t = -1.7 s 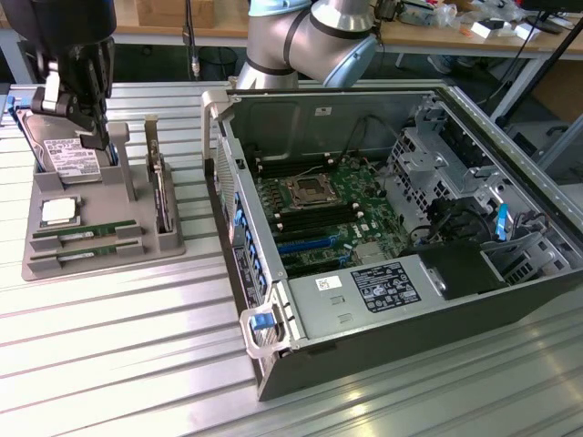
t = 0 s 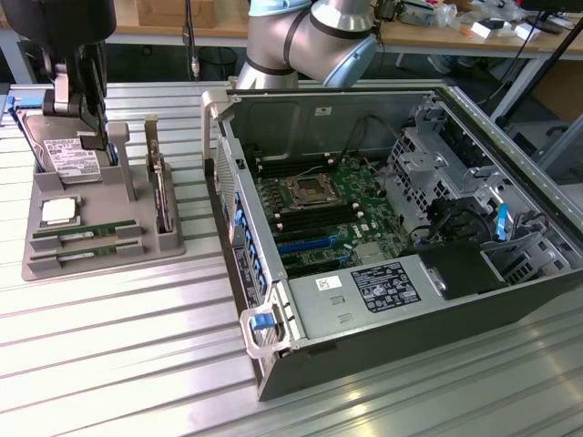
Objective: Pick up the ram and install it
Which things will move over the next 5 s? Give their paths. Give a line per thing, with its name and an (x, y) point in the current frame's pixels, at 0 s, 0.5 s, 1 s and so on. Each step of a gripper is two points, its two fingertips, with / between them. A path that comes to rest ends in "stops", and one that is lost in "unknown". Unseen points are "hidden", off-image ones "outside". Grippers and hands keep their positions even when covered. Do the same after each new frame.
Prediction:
gripper: (97, 146)/(97, 146) (98, 139)/(95, 153) (99, 138)/(95, 155) (100, 141)/(96, 158) (101, 146)/(98, 163) (103, 151)/(99, 169) (104, 156)/(101, 173) (105, 160)/(102, 177) (107, 165)/(104, 182) (108, 170)/(105, 187) (109, 175)/(107, 192)

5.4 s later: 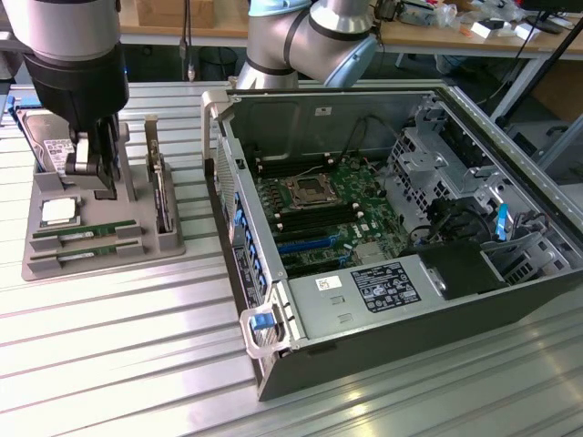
gripper: (111, 179)/(108, 196) (112, 184)/(109, 201) (113, 188)/(110, 205) (113, 190)/(111, 207) (114, 192)/(111, 209) (114, 194)/(112, 211) (115, 196)/(113, 213) (116, 198)/(113, 215) (116, 201)/(114, 218) (117, 204)/(115, 221) (118, 207)/(116, 224)

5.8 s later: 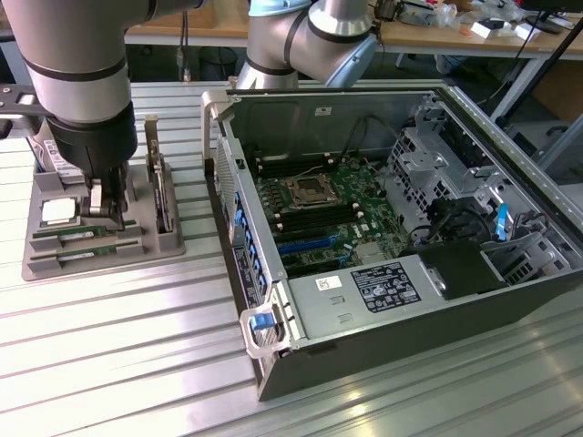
gripper: (119, 211)/(117, 228) (120, 214)/(117, 230) (120, 215)/(118, 232) (121, 217)/(118, 234) (117, 220)/(115, 236) (113, 221)/(111, 238) (111, 222)/(109, 239) (110, 223)/(108, 240) (109, 225)/(106, 242) stops

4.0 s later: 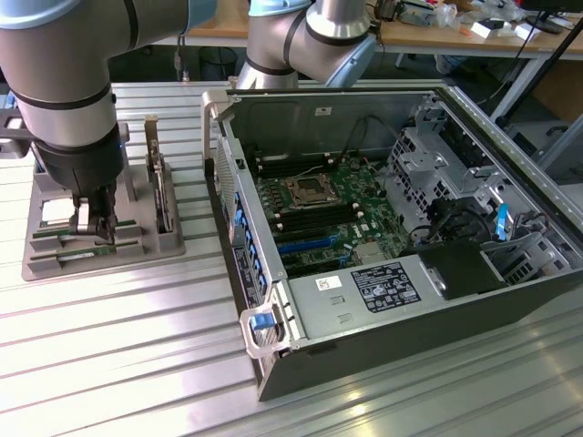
gripper: (109, 225)/(106, 242) (107, 226)/(104, 243) (105, 227)/(102, 244) (102, 229)/(99, 246) (99, 232)/(98, 248) (97, 233)/(97, 249) (95, 235)/(95, 251) (95, 239)/(95, 255) (95, 241)/(95, 257) (96, 241)/(95, 257) (95, 247)/(95, 251)

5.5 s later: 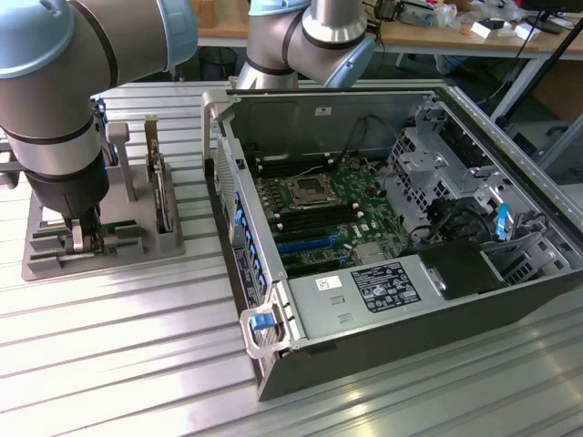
green RAM stick: (85, 253) (84, 251) (84, 249) (83, 248) (82, 245) (80, 243) (79, 240) (77, 237) (75, 233) (73, 229) (71, 224)
gripper: (96, 248)/(95, 250) (95, 247)/(95, 249) (94, 245)/(94, 246) (93, 242)/(93, 244) (92, 240)/(92, 241) (91, 238)/(91, 239) (90, 235)/(90, 237) (88, 232)/(88, 233) (87, 227)/(87, 229) (85, 223)/(85, 225) (83, 219)/(83, 220)

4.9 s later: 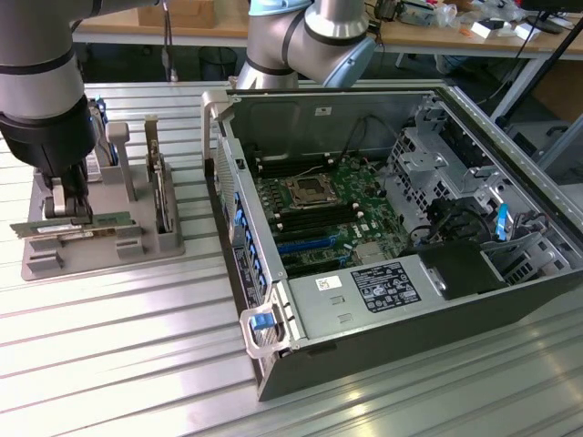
green RAM stick: (71, 225) (69, 221) (67, 218) (67, 217) (67, 216) (67, 216) (66, 216) (66, 214) (65, 212) (63, 210) (62, 207)
gripper: (83, 220)/(83, 221) (82, 216)/(82, 218) (81, 213)/(81, 215) (80, 212)/(80, 213) (80, 211)/(80, 212) (79, 211)/(79, 212) (79, 210)/(79, 212) (79, 209)/(79, 211) (78, 207)/(78, 209) (77, 204)/(77, 206) (76, 202)/(76, 203)

